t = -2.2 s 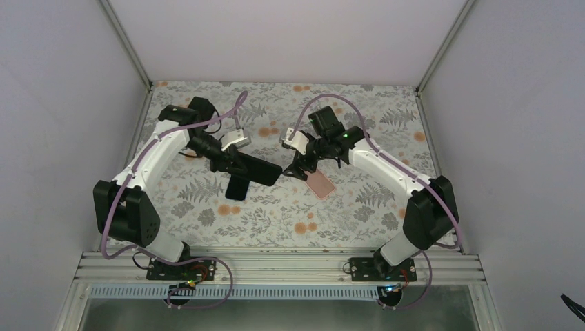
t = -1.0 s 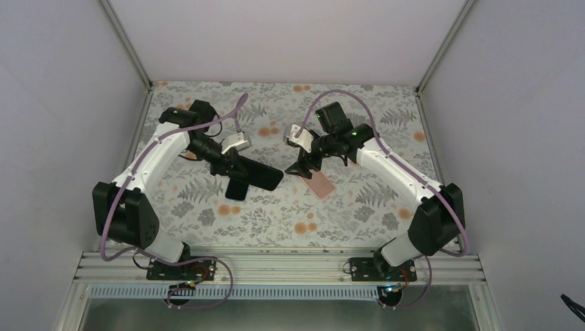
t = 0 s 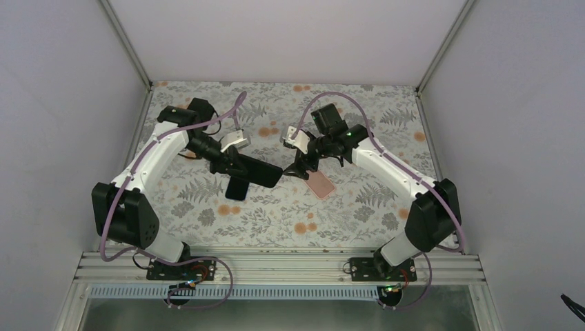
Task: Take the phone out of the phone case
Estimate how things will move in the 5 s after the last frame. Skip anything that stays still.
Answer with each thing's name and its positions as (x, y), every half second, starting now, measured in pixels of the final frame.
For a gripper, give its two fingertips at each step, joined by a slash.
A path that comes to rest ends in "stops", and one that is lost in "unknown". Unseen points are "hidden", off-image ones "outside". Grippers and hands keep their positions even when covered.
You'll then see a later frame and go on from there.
black phone: (260, 171) (257, 169) (255, 170) (255, 173) (258, 187) (260, 186) (261, 185) (261, 185) (261, 184) (260, 182) (262, 187)
black phone case: (260, 171) (257, 169) (255, 170) (255, 173) (258, 187) (260, 186) (261, 185) (261, 185) (261, 184) (260, 182) (262, 187)
robot's left gripper: (246, 170)/(247, 171) (245, 170)/(245, 172) (244, 170)/(244, 172) (244, 171)/(244, 173) (244, 184)/(244, 187) stops
robot's right gripper: (284, 173)/(290, 148) (282, 172)/(288, 148) (281, 171)/(286, 147) (281, 171)/(285, 148) (286, 157)/(293, 133) (284, 185)/(286, 158) (286, 190)/(288, 163) (285, 189)/(287, 163) (284, 189)/(286, 163) (282, 180)/(286, 155) (280, 172)/(286, 147)

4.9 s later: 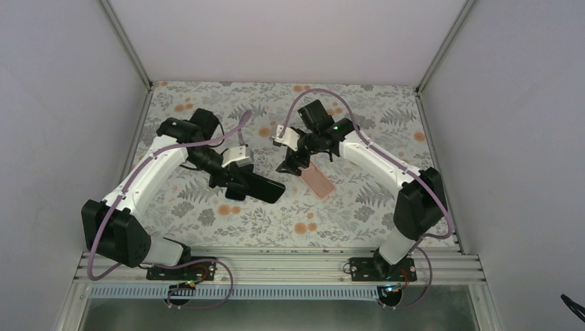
black phone: (262, 187) (262, 187) (264, 181) (263, 179) (262, 177) (265, 179) (262, 175) (261, 166) (265, 156) (291, 118) (301, 96)
black phone case: (262, 187) (262, 187) (264, 181) (263, 179) (262, 177) (265, 179) (262, 175) (261, 166) (265, 156) (291, 118) (302, 96)
robot's left gripper: (248, 183)/(247, 186) (248, 183)/(248, 186) (250, 178)/(250, 180) (250, 177)/(249, 179) (250, 177)/(250, 180) (254, 176)/(254, 179) (247, 171)/(247, 173) (246, 162)/(247, 165) (251, 138)/(254, 157) (240, 109)/(250, 142) (273, 102)/(288, 132)
robot's right gripper: (278, 170)/(284, 145) (291, 185)/(294, 158) (289, 186)/(292, 160) (288, 184)/(292, 158) (286, 178)/(292, 154) (282, 180)/(283, 156) (267, 182)/(262, 159) (259, 169)/(256, 158) (262, 162)/(262, 161) (298, 123)/(299, 122) (304, 103)/(305, 103)

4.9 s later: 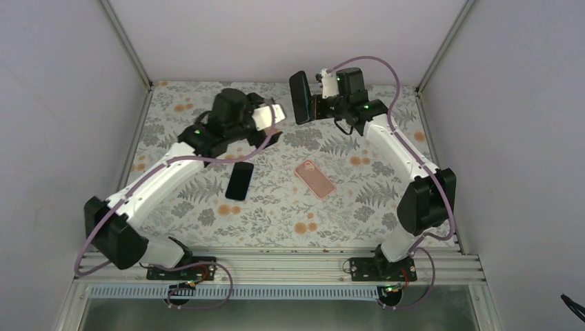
black phone: (300, 97) (309, 88) (312, 87) (311, 87) (314, 84) (306, 88) (306, 88) (306, 88) (307, 88) (306, 86) (300, 87)
black phone case: (301, 97) (310, 88) (312, 87) (312, 87) (314, 84) (307, 88) (307, 88) (307, 88) (308, 88) (307, 86) (300, 87)
robot's left gripper: (266, 101)/(280, 132) (292, 92)/(307, 122) (299, 85)/(316, 114) (298, 87)/(316, 114) (304, 89)/(323, 111) (303, 96)/(320, 112) (305, 98)/(323, 118) (301, 95)/(320, 115) (297, 92)/(316, 111) (297, 93)/(315, 107) (297, 100)/(308, 106)
robot's right gripper: (304, 105)/(305, 105) (310, 97)/(312, 97) (314, 95)/(315, 95) (312, 96)/(313, 96) (314, 94)/(315, 94) (308, 98)/(309, 98) (309, 98)/(310, 98) (309, 98)/(310, 98) (309, 98)/(310, 98) (309, 96)/(310, 96) (301, 95)/(302, 95)

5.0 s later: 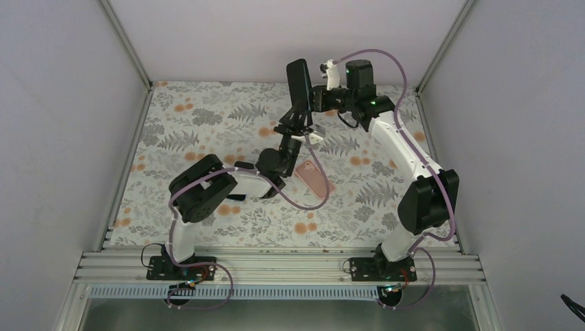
black phone: (299, 87) (301, 87) (293, 93) (278, 104) (266, 121) (271, 153) (284, 172) (284, 175) stops
black phone case: (300, 87) (302, 87) (311, 88) (324, 89) (332, 92) (333, 122) (347, 144) (352, 158) (354, 163) stops
robot's left gripper: (298, 101)/(307, 106) (307, 104)/(310, 106) (302, 110)/(304, 112) (297, 119)/(300, 121) (278, 121)/(279, 122) (281, 151)/(281, 152) (298, 176)/(298, 177) (300, 185)/(300, 187) (310, 192)/(302, 218) (282, 96)/(293, 128) (172, 114)/(200, 128)
robot's right gripper: (301, 96)/(302, 96) (303, 96)/(304, 96) (302, 102)/(302, 102) (302, 110)/(303, 110) (335, 100)/(336, 100) (334, 127)/(335, 127) (349, 151)/(350, 151) (355, 161)/(360, 161) (366, 161)/(388, 157) (395, 119)/(430, 114) (384, 143)/(416, 141)

